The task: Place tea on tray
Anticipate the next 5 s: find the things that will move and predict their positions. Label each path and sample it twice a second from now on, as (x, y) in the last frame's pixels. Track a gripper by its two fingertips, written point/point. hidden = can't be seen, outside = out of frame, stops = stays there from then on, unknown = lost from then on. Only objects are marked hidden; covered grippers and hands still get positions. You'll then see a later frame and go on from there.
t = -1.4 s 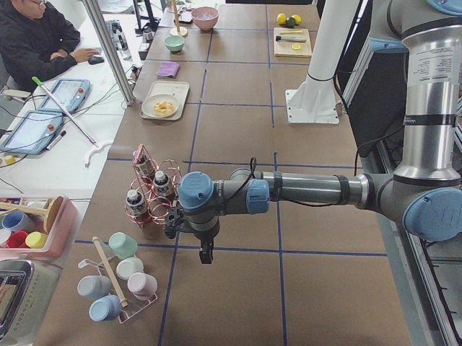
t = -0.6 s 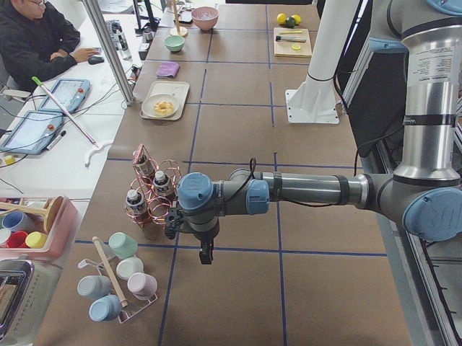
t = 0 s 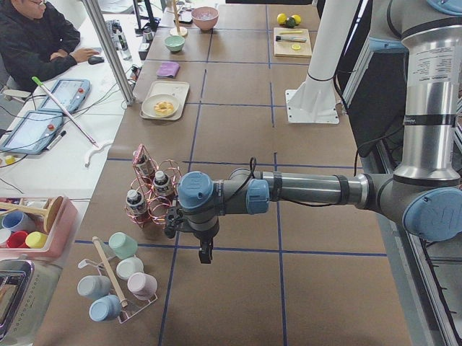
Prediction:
robot's left gripper: (209, 258)/(212, 232) (207, 257)/(211, 231) (202, 245)/(207, 219) (187, 210)/(195, 187) (183, 190)/(188, 167) (171, 186)/(175, 164) (166, 182)/(171, 162) (157, 184)/(162, 164) (158, 184)/(162, 166) stops

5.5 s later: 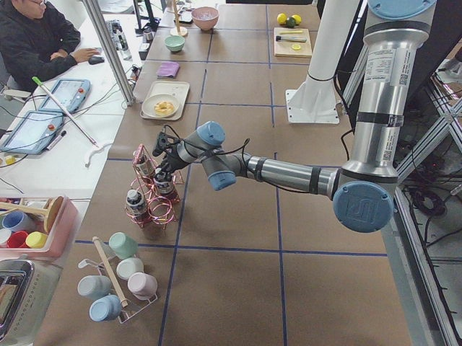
tea bottle with white cap: (165, 187) (160, 178) (172, 162) (186, 144) (201, 126) (217, 108) (232, 93) (229, 88) stops
robot's left gripper: (156, 178)/(159, 170) (153, 169)/(155, 162) (146, 158)/(148, 150) (166, 134)/(168, 126) (193, 110)/(194, 103) (213, 88)/(214, 83) (225, 78)/(225, 73) (222, 75)/(222, 71) (225, 73)/(225, 69) (224, 76)/(225, 72) (223, 78)/(223, 74)

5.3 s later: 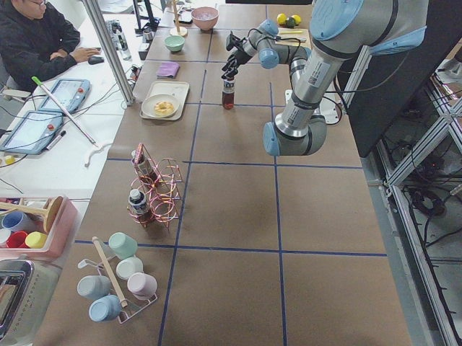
robot's left gripper: (223, 78)/(223, 73) (224, 79)/(225, 67) (218, 69)/(220, 56) (212, 85)/(215, 71) (211, 115)/(215, 103) (207, 146)/(214, 132) (209, 177)/(217, 160) (205, 209)/(215, 189) (212, 223)/(222, 202) stops
robot's right gripper: outside outside outside outside outside (215, 7)/(215, 2) (218, 26)/(220, 21) (226, 48)/(228, 40) (227, 68)/(230, 58) (225, 77)/(227, 66) (223, 80)/(225, 70)

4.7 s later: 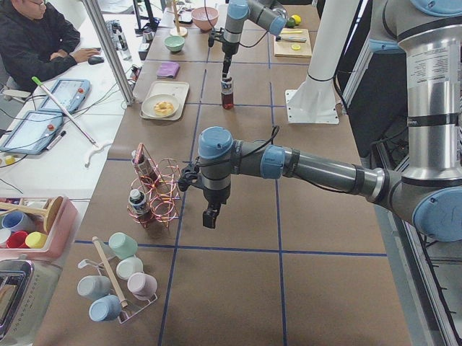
tea bottle with white cap: (227, 91) (227, 91) (227, 91) (227, 91) (227, 91) (227, 89) (211, 81) (193, 72) (176, 67) (168, 67) (168, 70)
robot's left gripper: (212, 227)/(223, 205) (212, 227)/(223, 205) (212, 226)/(222, 204) (212, 226)/(222, 204) (212, 227)/(222, 205) (211, 226)/(222, 204) (211, 226)/(222, 204) (212, 226)/(222, 204) (212, 228)/(222, 206) (216, 235)/(224, 211) (216, 236)/(224, 212)
robot's right gripper: (224, 78)/(226, 67) (223, 81)/(224, 71) (223, 80)/(225, 72) (224, 80)/(225, 72) (224, 80)/(225, 73) (224, 75)/(225, 71) (216, 62)/(217, 59) (191, 55)/(192, 52) (170, 50)/(172, 47) (163, 53)/(164, 50) (162, 58)/(163, 54)

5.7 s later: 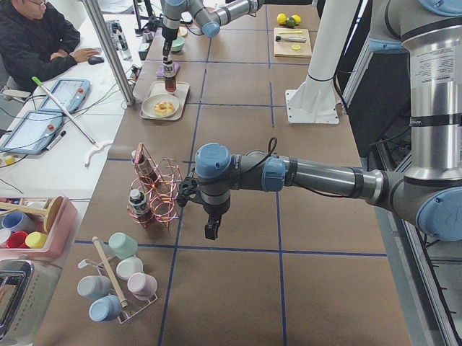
robot's left gripper: (214, 236)/(222, 212) (214, 236)/(222, 212) (214, 236)/(222, 211) (213, 236)/(221, 211) (213, 236)/(221, 211) (214, 237)/(222, 213) (216, 240)/(223, 215) (217, 242)/(224, 217) (217, 243)/(224, 218) (221, 249)/(227, 224) (223, 255)/(228, 228)
robot's right gripper: (165, 61)/(166, 57) (165, 60)/(166, 57) (165, 60)/(166, 56) (164, 59)/(167, 50) (175, 40)/(178, 32) (207, 19)/(207, 11) (223, 7)/outside outside outside outside outside

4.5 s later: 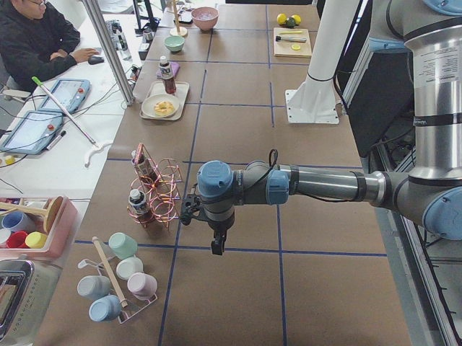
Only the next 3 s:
robot's left gripper: (221, 250)/(227, 224) (224, 255)/(228, 229) (226, 264)/(230, 237) (225, 264)/(229, 237) stops

